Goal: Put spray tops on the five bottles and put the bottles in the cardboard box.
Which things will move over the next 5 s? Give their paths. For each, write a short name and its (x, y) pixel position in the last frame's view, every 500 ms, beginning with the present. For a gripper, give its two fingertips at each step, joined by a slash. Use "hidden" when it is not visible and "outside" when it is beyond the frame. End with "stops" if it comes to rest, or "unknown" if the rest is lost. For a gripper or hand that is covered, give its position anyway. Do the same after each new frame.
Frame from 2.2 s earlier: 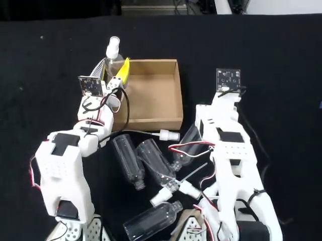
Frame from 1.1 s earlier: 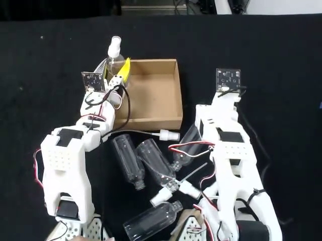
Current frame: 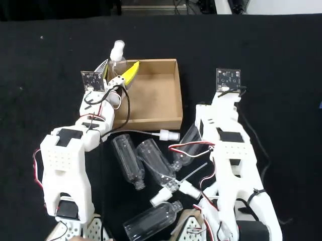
clear bottle with white spray top: (119, 68) (121, 69) (121, 69) (121, 69) (121, 69) (121, 69) (122, 67) (125, 63) (124, 65) (123, 67) (122, 69)
left gripper: (108, 59)/(139, 61) (108, 60)/(139, 63) (108, 68)/(137, 70) (108, 81)/(136, 82) (109, 85)/(135, 87) (109, 85)/(128, 87) (110, 85)/(118, 86) (113, 83)/(120, 85) (112, 86)/(120, 88) (112, 89)/(120, 91) (103, 101)/(112, 103)

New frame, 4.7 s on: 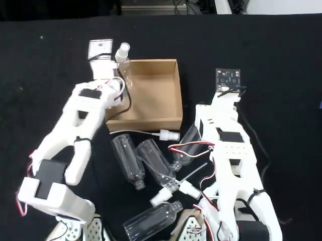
clear plastic bottle: (129, 161) (129, 161) (129, 161) (129, 161) (130, 161) (125, 156) (121, 153) (123, 153) (115, 152) (102, 155) (97, 158)
left gripper: (112, 90)/(120, 92) (98, 109)/(107, 111) (94, 133)/(104, 137) (108, 151)/(120, 159) (122, 150)/(137, 160) (109, 150)/(123, 156) (99, 144)/(112, 147) (102, 143)/(124, 143) (92, 144)/(119, 141) (68, 145)/(93, 143) (55, 147)/(78, 145)

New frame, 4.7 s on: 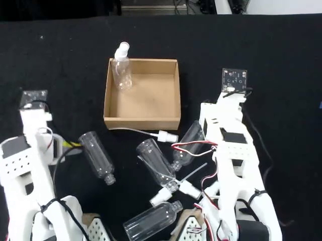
clear plastic bottle: (98, 157) (97, 159) (96, 162) (96, 162) (97, 162) (97, 162) (98, 162) (98, 164) (97, 165) (95, 166) (91, 171)
left gripper: (58, 147)/(82, 145) (53, 147)/(76, 145) (48, 148)/(70, 144) (43, 136)/(69, 140) (63, 141)/(87, 151) (84, 145)/(105, 162) (98, 150)/(118, 175) (99, 153)/(116, 180) (99, 154)/(111, 175) (95, 155)/(107, 177) (89, 158)/(103, 182)

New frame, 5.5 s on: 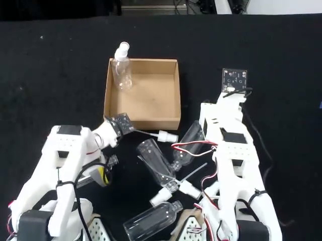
clear plastic bottle: (91, 172) (90, 168) (87, 158) (84, 148) (75, 130) (67, 112) (63, 114) stops
left gripper: (90, 159)/(106, 184) (91, 158)/(109, 182) (87, 149)/(103, 170) (83, 140)/(96, 158) (70, 122)/(88, 129) (58, 103)/(79, 101) (52, 106)/(74, 99) (52, 108)/(73, 99) (53, 109)/(73, 99) stops
right gripper: (219, 125)/(226, 125) (219, 125)/(226, 125) (219, 125)/(226, 125) (219, 125)/(226, 125) (219, 125)/(226, 125) (219, 125)/(226, 125) (219, 126)/(226, 126) (218, 128)/(226, 128) (216, 128)/(223, 127) (214, 128)/(221, 127) (211, 128)/(218, 126)

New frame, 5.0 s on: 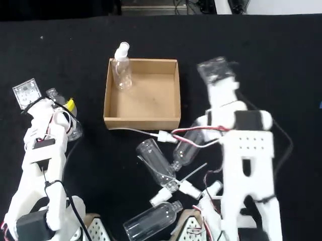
clear plastic bottle: (190, 145) (190, 145) (197, 150) (201, 149) (203, 147) stops
right gripper: (211, 128)/(218, 126) (189, 143)/(195, 139) (180, 145)/(186, 140) (179, 144)/(187, 138) (179, 144)/(189, 136) (174, 145)/(185, 137) (171, 145)/(182, 137) (169, 145)/(179, 135) (167, 145)/(176, 135) (164, 147)/(173, 136) (162, 146)/(171, 136)

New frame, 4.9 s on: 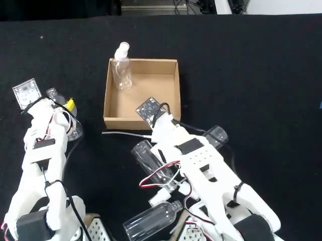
clear plastic bottle: (153, 165) (153, 165) (149, 170) (143, 177) stops
white spray top with tube: (146, 137) (146, 137) (146, 137) (145, 139) (144, 140) (141, 142) (148, 144) (173, 143) (272, 126) (265, 128) (258, 129)
right gripper: (162, 146)/(171, 136) (162, 146)/(171, 136) (158, 149)/(166, 137) (158, 148)/(166, 137) (158, 148)/(164, 137) (155, 153)/(162, 143) (164, 156)/(170, 147) (188, 155)/(194, 147) (266, 139)/(277, 141) (258, 136)/(269, 138) (253, 136)/(264, 136)

